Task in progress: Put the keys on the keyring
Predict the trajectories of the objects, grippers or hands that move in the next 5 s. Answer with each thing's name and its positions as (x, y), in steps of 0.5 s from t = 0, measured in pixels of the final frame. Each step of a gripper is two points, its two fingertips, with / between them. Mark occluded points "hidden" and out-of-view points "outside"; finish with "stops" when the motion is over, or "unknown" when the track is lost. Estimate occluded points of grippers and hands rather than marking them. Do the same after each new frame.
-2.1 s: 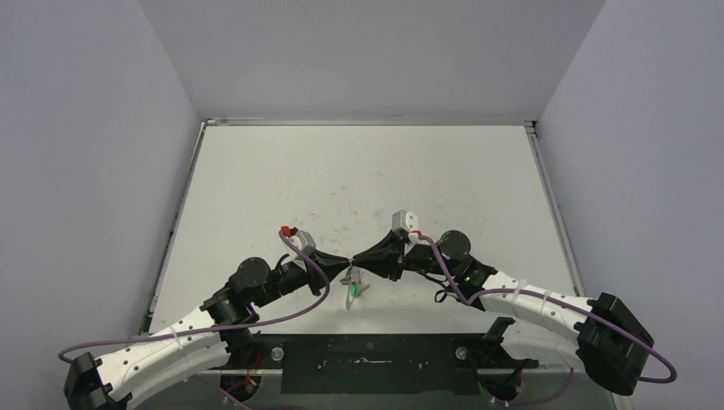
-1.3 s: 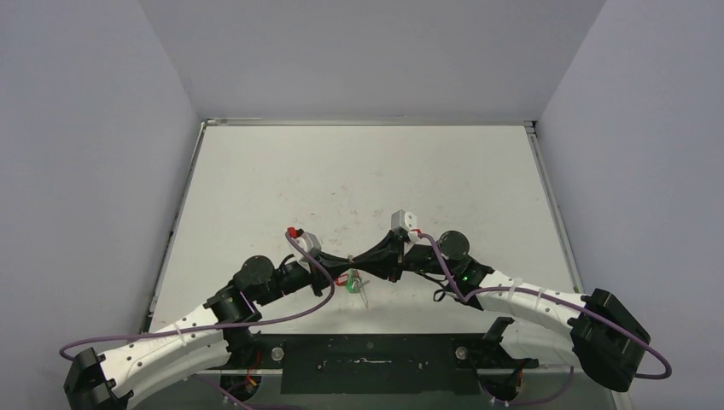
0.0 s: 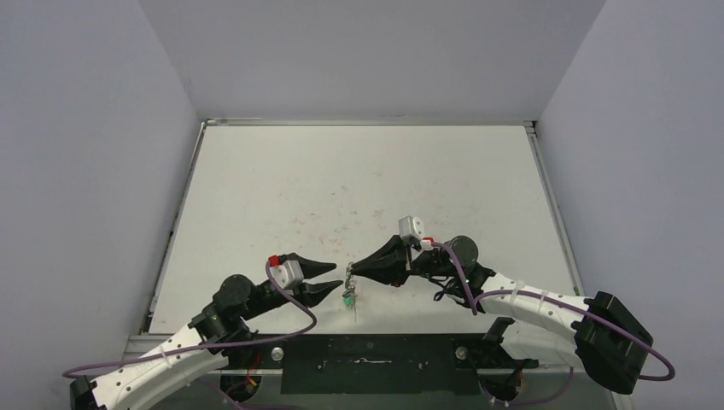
key with red tag: (348, 290) (352, 290) (356, 290) (353, 291) (350, 290) (344, 288) (342, 283) (341, 281) (340, 283) (348, 274) (348, 272)

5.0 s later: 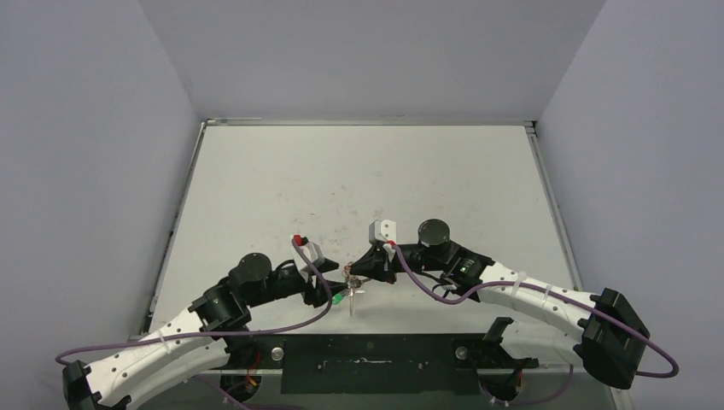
key with red tag: (348, 272) (348, 271) (346, 272) (343, 270) (342, 269) (342, 269) (341, 270) (346, 285) (352, 290) (355, 293) (339, 292)
robot's left gripper: (339, 265)/(347, 283) (346, 267)/(347, 270) (343, 269)/(345, 271) (341, 270)/(345, 276) (345, 273)/(346, 275) (345, 273)/(346, 275) (345, 273)/(346, 275) (340, 276)/(344, 286) (331, 266)/(337, 280) (340, 259)/(344, 269) (344, 263)/(345, 266)

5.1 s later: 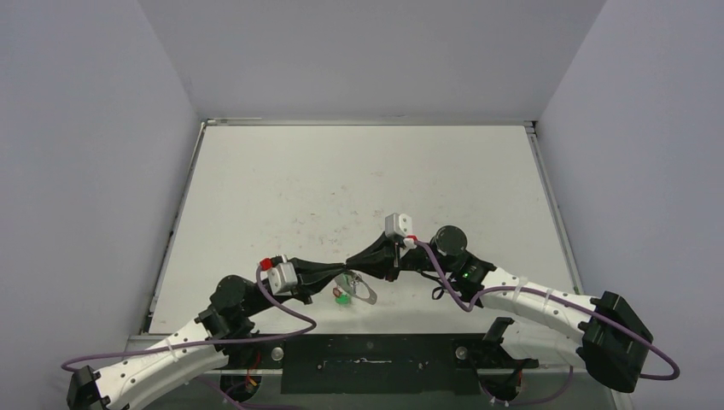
large metal keyring: (356, 285) (342, 282) (343, 290) (343, 294) (343, 294) (343, 294) (345, 294) (345, 292) (345, 290) (357, 283) (370, 274)
key with green tag: (343, 298) (332, 288) (330, 290) (331, 290) (331, 291) (340, 292) (345, 295) (347, 297) (350, 297) (356, 293) (369, 285)
key with red tag: (337, 292) (344, 287) (355, 287) (356, 288) (355, 290) (360, 289) (360, 298) (364, 297) (368, 294) (378, 292) (394, 281)
key with blue tag: (352, 281) hidden hidden hidden hidden (331, 289) hidden hidden (334, 283) (344, 278) (358, 268)
robot's left gripper: (344, 263)/(345, 266) (339, 259)/(340, 261) (342, 267)/(343, 270) (344, 273)/(345, 275) (343, 271)/(344, 275) (326, 265)/(330, 273) (339, 272)/(341, 277) (347, 270)/(348, 272) (336, 267)/(338, 272) (319, 263)/(334, 284) (321, 267)/(343, 289)
robot's right gripper: (346, 264)/(346, 261) (351, 276)/(352, 256) (350, 272)/(351, 255) (348, 277)/(347, 264) (346, 274)/(346, 271) (347, 275)/(347, 272) (344, 270)/(344, 267) (342, 269)/(342, 266) (346, 264)/(347, 261) (361, 258)/(362, 255) (373, 252)/(374, 249)

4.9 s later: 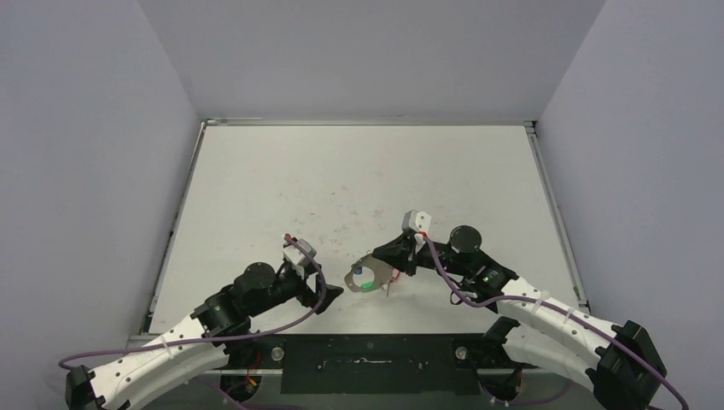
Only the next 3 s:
large metal keyring: (369, 274) (377, 270) (380, 261) stops
key with green tag: (368, 285) (378, 280) (382, 230) stops
key with blue tag: (358, 270) (362, 254) (365, 246) stops
robot's left gripper: (321, 266)/(342, 288) (321, 261)/(346, 279) (307, 250)/(332, 254) (282, 238)/(310, 233) (251, 225)/(284, 222) (237, 235)/(271, 237) (230, 218)/(263, 217)
robot's right gripper: (373, 252)/(374, 249) (373, 240)/(375, 237) (377, 217)/(383, 211) (395, 195)/(420, 182) (441, 200)/(476, 197) (459, 222)/(494, 223) (462, 216)/(495, 217)

